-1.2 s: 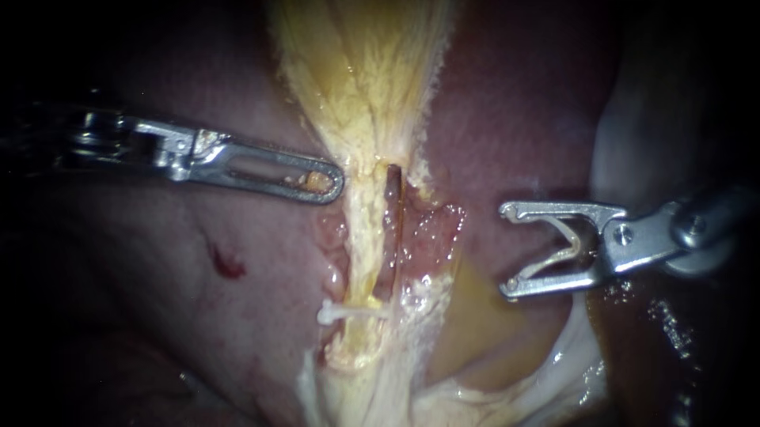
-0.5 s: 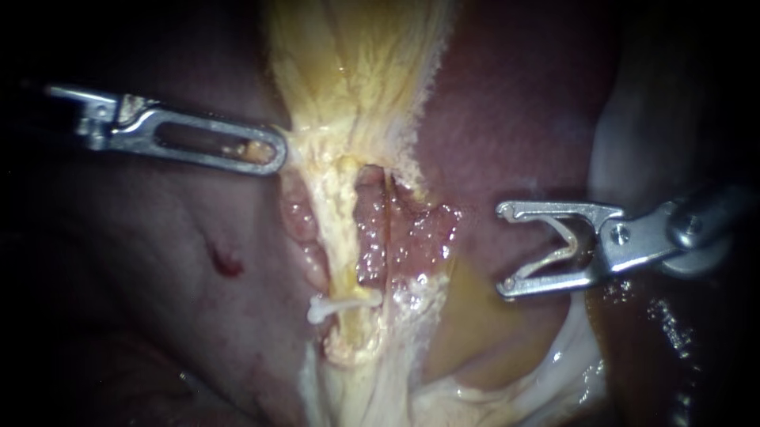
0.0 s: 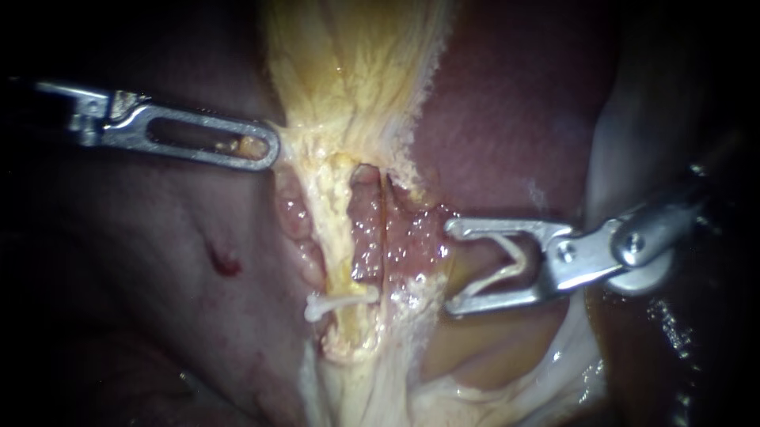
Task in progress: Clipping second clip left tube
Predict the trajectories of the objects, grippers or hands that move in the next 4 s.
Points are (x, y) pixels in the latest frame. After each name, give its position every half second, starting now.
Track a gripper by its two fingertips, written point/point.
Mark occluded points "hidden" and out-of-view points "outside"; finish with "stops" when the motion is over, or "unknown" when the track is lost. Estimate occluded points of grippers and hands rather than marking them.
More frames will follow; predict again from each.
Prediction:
white plastic clip: (495, 261) (460, 266) (426, 271) (393, 278) (362, 289) (333, 305) (323, 328) (323, 346) (318, 348)
white plastic clip: (341, 301) (341, 302) (342, 302) (342, 303) (342, 304) (332, 311) (325, 325) (322, 340) (324, 346)
pale yellow tube (cystic duct): (337, 246) (338, 246) (339, 247) (340, 248) (340, 248) (328, 253) (321, 262) (320, 271) (322, 275)
right gripper: (448, 225)/(449, 307) (416, 234)/(416, 309) (385, 243)/(384, 311) (356, 252)/(353, 317) (331, 261)/(324, 329) (290, 277)/(297, 344) (275, 300)/(287, 370) (273, 320)/(288, 392) (270, 336)/(279, 373)

